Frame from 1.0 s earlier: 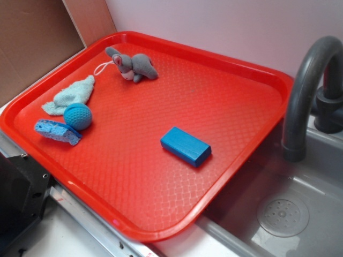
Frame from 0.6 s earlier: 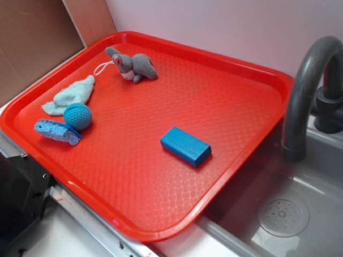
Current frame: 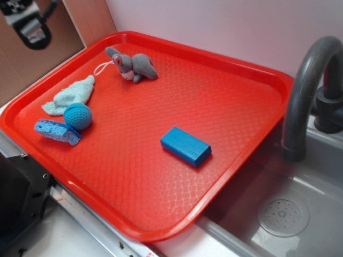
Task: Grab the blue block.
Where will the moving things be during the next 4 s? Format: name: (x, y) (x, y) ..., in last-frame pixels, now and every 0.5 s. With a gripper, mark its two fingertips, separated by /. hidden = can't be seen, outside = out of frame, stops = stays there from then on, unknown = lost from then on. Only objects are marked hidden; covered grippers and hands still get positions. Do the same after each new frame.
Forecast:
blue rectangular block: (186, 146) (186, 146) (186, 146) (186, 146) (187, 146) (188, 145) (181, 132) (152, 88) (117, 39)
robot's right gripper: (37, 15)/(49, 38) (101, 35)/(88, 64) (159, 66)/(133, 99) (189, 97)/(162, 130) (203, 120)/(177, 154) (205, 139)/(179, 171) (203, 138)/(184, 160) (165, 75)/(160, 97) (92, 22)/(101, 31)

